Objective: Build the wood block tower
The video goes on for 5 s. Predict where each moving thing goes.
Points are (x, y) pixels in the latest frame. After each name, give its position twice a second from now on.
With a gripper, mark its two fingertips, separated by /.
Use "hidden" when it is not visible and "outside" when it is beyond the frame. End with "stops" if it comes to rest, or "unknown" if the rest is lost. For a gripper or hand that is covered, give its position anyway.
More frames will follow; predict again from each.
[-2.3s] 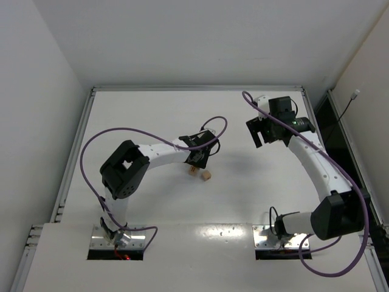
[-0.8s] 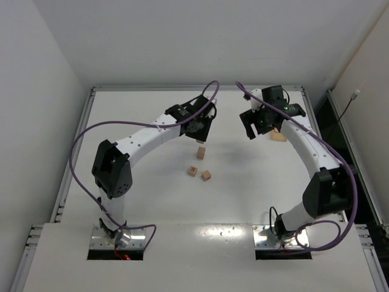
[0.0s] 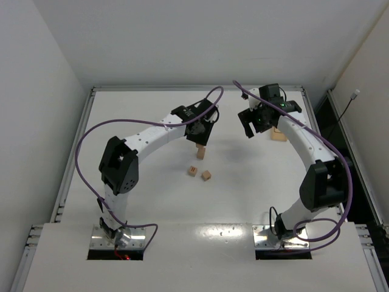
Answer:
robot's left gripper: (200, 143)/(204, 144) (200, 143)/(204, 145) (201, 144)/(205, 146) (201, 147)/(205, 148) (202, 147)/(206, 149) (201, 147)/(207, 150) (194, 149)/(208, 155) (177, 156)/(190, 163) (185, 168)/(193, 172) (190, 169)/(198, 173) (192, 170)/(199, 173)
robot's right gripper: (247, 134)/(261, 127) (247, 134)/(261, 127) (247, 135)/(261, 127) (247, 137)/(261, 129) (247, 137)/(261, 130) (248, 137)/(262, 130) (247, 139)/(262, 131) (251, 146)/(266, 138) (256, 153)/(271, 146) (259, 155)/(275, 148) (260, 156)/(276, 149)

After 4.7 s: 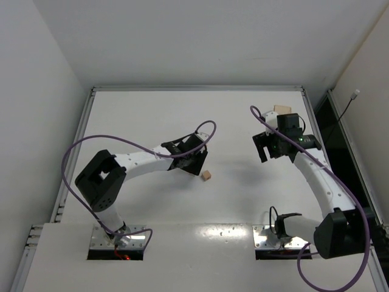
wooden cube marked H: (193, 171) hidden hidden hidden hidden hidden hidden hidden (153, 119) stops
robot's left gripper: (192, 168)/(199, 172) (192, 169)/(199, 172) (193, 171)/(196, 173) (190, 157)/(194, 158) (156, 120)/(161, 120) (153, 120)/(157, 120) stops
robot's right gripper: (260, 155)/(276, 148) (260, 156)/(276, 149) (260, 157)/(276, 150) (249, 164)/(260, 154) (227, 184)/(227, 172) (212, 185)/(209, 175) (204, 175)/(200, 166) (206, 177)/(202, 170) (206, 176)/(202, 169) (207, 176)/(203, 169) (207, 179)/(203, 172)

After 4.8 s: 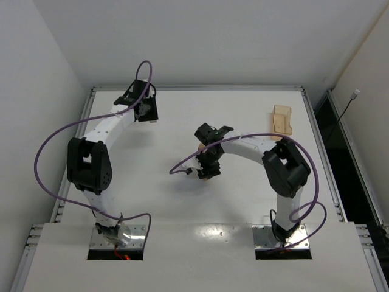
plain wooden cube: (206, 175) (206, 175) hidden (204, 171) (206, 158) (204, 146) (203, 141) (202, 142) stops
robot's left gripper: (152, 118)/(157, 118) (152, 118)/(156, 118) (152, 120)/(156, 119) (151, 127)/(156, 126) (152, 124)/(156, 123) (149, 119)/(153, 118) stops
robot's right gripper: (207, 179)/(203, 171) (207, 179)/(203, 172) (206, 180)/(204, 176) (203, 172)/(202, 168) (205, 159)/(207, 156) (202, 136)/(205, 133) (200, 140)/(203, 137) (200, 144)/(203, 141) stops

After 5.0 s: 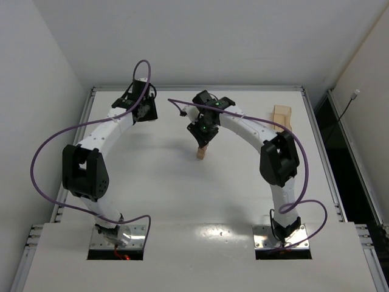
robot's left gripper: (151, 117)/(155, 116) (151, 118)/(155, 117) (151, 118)/(156, 117) (177, 129)/(182, 129) (198, 137)/(203, 139) (206, 142)/(210, 144) (202, 139)/(206, 141) (199, 138)/(203, 139) (201, 140)/(205, 142) stops
robot's right gripper: (201, 146)/(204, 143) (199, 151)/(206, 144) (198, 150)/(208, 138) (220, 130)/(234, 120) (253, 133)/(269, 130) (253, 134)/(269, 131) (250, 135)/(266, 133) stops

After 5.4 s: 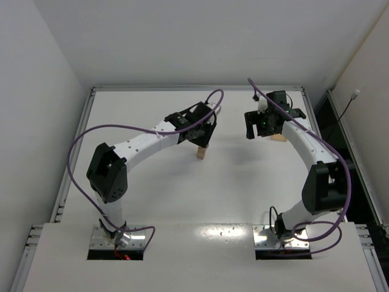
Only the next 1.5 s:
robot's left gripper: (202, 142)/(207, 144) (199, 140)/(211, 145) (194, 134)/(212, 142) (150, 127)/(171, 128)
robot's right gripper: (248, 136)/(263, 133) (247, 136)/(262, 133) (248, 142)/(265, 138) (259, 137)/(279, 133)

